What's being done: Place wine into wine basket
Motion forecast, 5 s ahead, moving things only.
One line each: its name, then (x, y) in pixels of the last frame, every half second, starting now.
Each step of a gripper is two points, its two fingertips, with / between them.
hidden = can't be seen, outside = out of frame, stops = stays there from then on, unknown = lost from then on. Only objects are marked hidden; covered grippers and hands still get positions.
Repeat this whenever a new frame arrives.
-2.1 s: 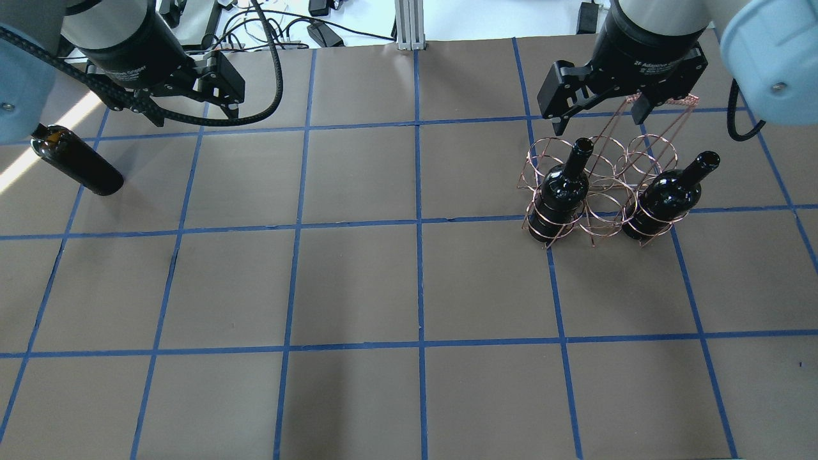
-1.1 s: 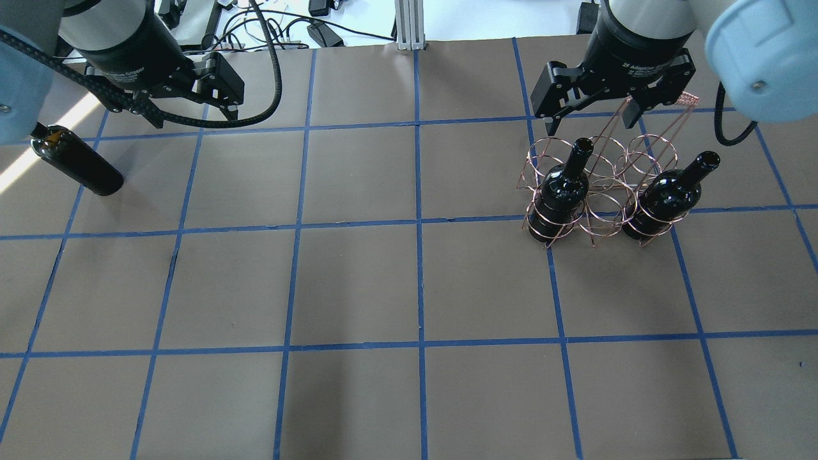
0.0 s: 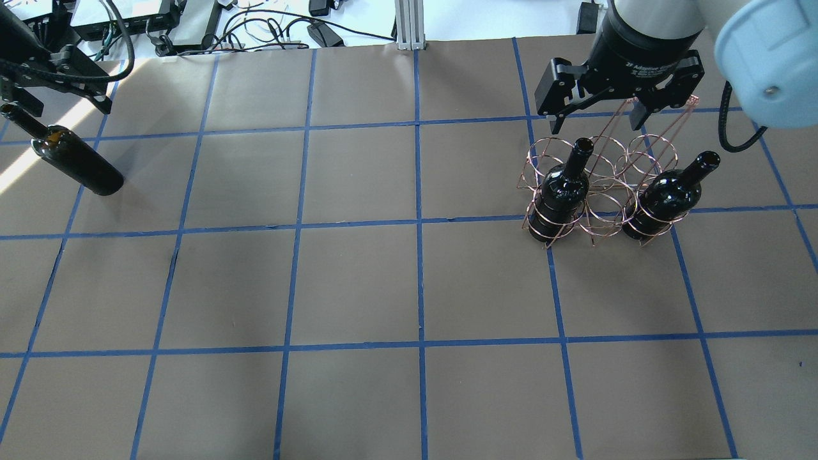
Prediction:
dark wine bottle: (72, 156) (72, 156) (72, 156) (72, 156) (72, 156) (72, 157) (71, 157) (72, 153) (128, 178) (221, 203) (291, 231)
robot's left gripper: (40, 111)/(103, 108) outside/(43, 91) outside/(42, 83) outside/(40, 95) (12, 110)/(50, 110) (25, 123)/(41, 123) (22, 123)/(39, 123) (21, 115)/(39, 114) (84, 140)/(102, 138) (185, 168)/(204, 162) (261, 198)/(282, 192)

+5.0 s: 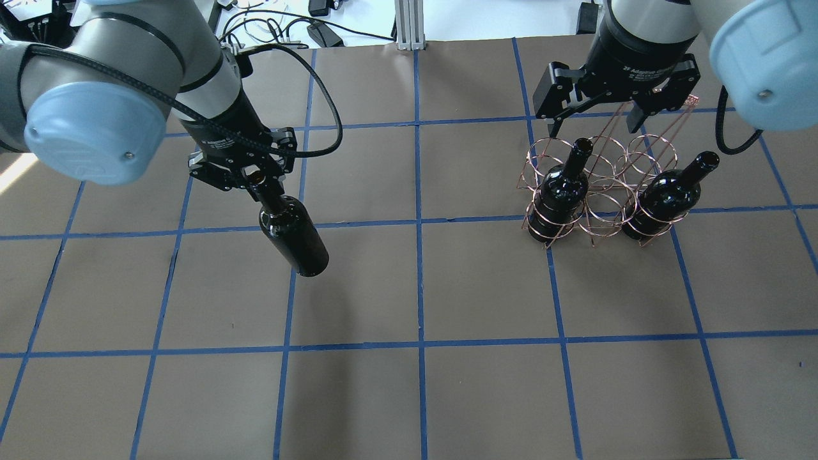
dark wine bottle: (290, 230) (297, 241) (299, 249) (299, 255) (300, 264) (300, 263) (300, 259) (300, 261) (300, 261) hidden (300, 261)
robot's left gripper: (259, 196)/(279, 190) (272, 213)/(291, 208) (272, 217)/(291, 212) (269, 220)/(292, 214) (238, 201)/(294, 184) (142, 148)/(205, 133) (86, 129)/(154, 117) (47, 124)/(119, 109) (33, 126)/(106, 112) (21, 129)/(97, 116) (19, 130)/(95, 117)
robot's right gripper: (553, 132)/(627, 129) (552, 131)/(625, 129) (555, 131)/(628, 128) (554, 132)/(628, 129) (555, 121)/(629, 119) (567, 130)/(642, 125) (476, 161)/(549, 163) (345, 196)/(415, 200) (254, 220)/(320, 228) (246, 226)/(310, 231) (247, 228)/(309, 228)

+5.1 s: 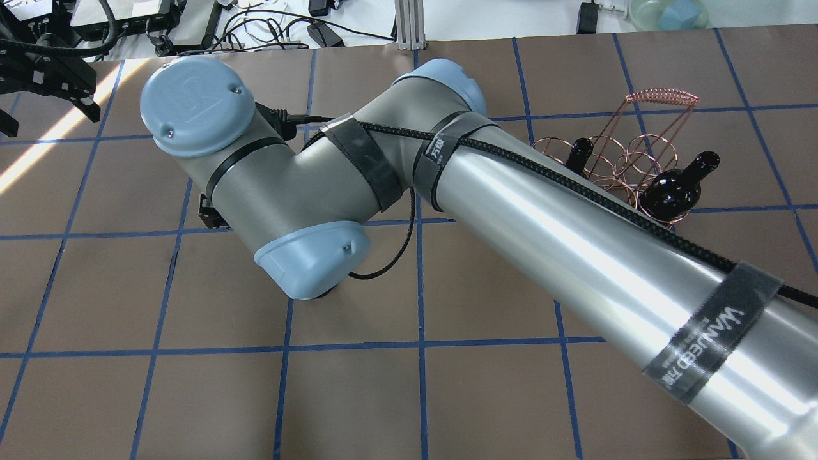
dark wine bottle: (300, 261) hidden hidden hidden hidden (569, 201) (592, 189) (624, 173) (636, 163) (635, 161) (630, 169)
robot's left gripper: (20, 130)/(95, 117) (19, 130)/(95, 116) (19, 130)/(95, 116) (19, 130)/(95, 116) (20, 130)/(95, 116) (20, 130)/(95, 116) (20, 130)/(96, 116) (54, 133)/(129, 118) (151, 150)/(223, 128) stops
robot's right gripper: (247, 228)/(309, 227) (249, 230)/(307, 229) (261, 236)/(298, 235) (268, 233)/(290, 233) (331, 203)/(355, 202) (527, 157)/(553, 156) (651, 153)/(677, 151) (667, 117)/(693, 114) (659, 115)/(683, 113) (658, 113)/(682, 110) (653, 122)/(676, 120)

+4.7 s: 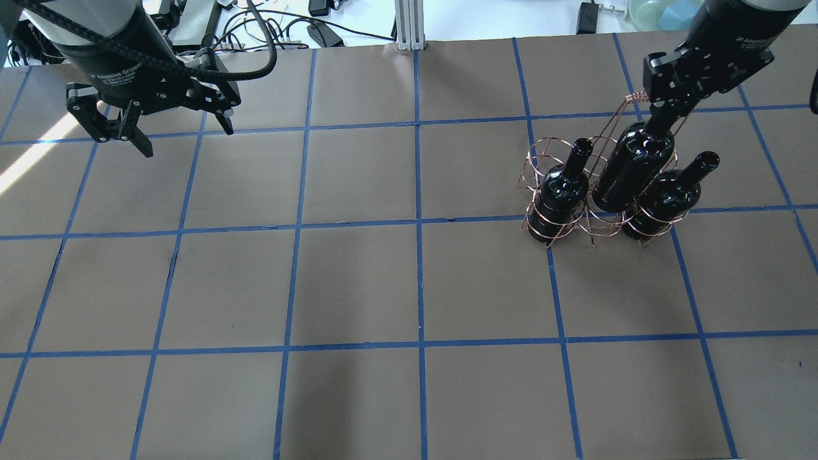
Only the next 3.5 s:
dark wine bottle: (634, 162) (628, 173) (622, 183) (618, 190) (617, 194) stops
robot's right gripper: (656, 115)/(680, 112) (648, 130)/(671, 127) (640, 141)/(661, 139) (634, 152)/(656, 150) (634, 163)/(655, 162) (629, 150)/(673, 149) (612, 117)/(682, 115) (560, 117)/(634, 116)

